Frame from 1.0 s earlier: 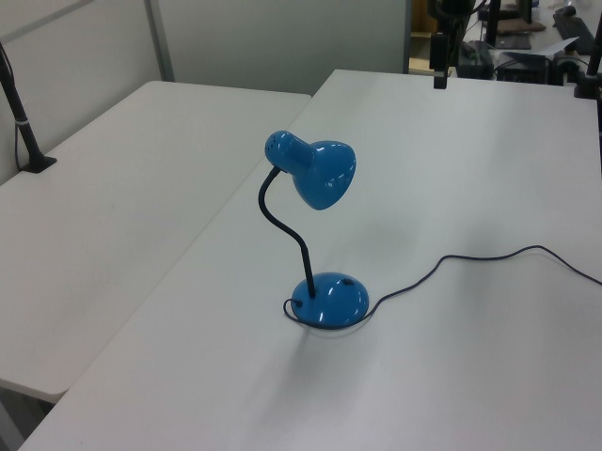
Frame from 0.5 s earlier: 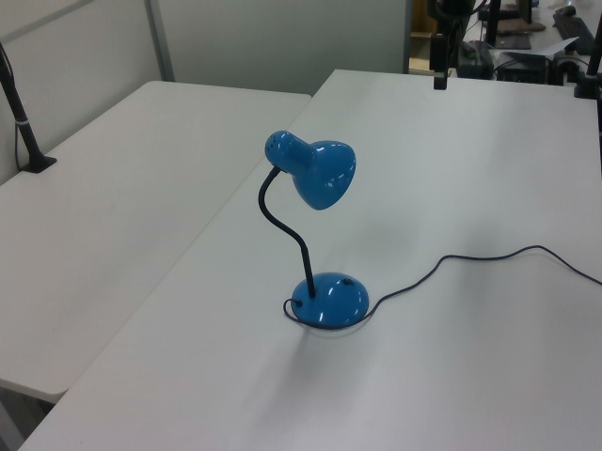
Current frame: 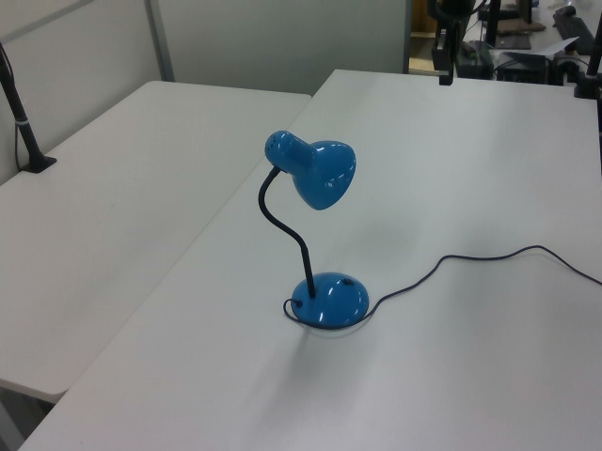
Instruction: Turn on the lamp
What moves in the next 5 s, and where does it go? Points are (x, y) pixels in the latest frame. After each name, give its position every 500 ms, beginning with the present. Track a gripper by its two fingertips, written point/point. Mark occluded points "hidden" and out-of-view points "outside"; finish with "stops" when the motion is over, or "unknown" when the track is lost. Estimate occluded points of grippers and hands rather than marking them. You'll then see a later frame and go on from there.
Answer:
gripper: (450, 88)/(449, 90) (442, 93)/(441, 93) (404, 155)/(404, 155) (391, 214)/(391, 215) (367, 250)/(367, 250) (348, 269)/(348, 269) (345, 278)/(345, 278) (345, 282)/(345, 283) (344, 282)/(344, 283) (340, 280)/(341, 280) (339, 281)/(339, 281)

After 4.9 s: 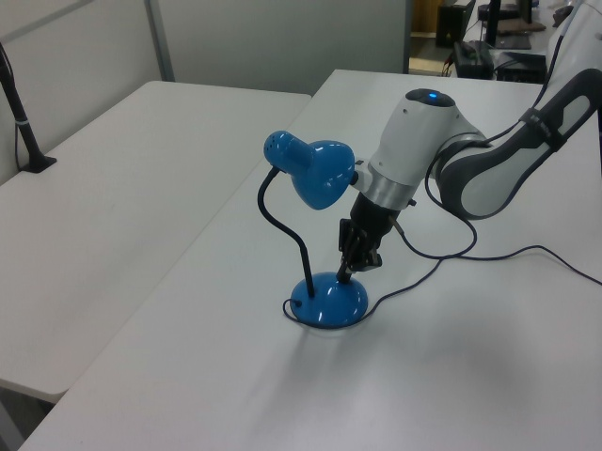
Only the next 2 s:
gripper: (339, 280)/(339, 281) (338, 282)/(339, 282) (358, 270)/(358, 270) (420, 188)/(420, 188) (441, 101)/(440, 103)

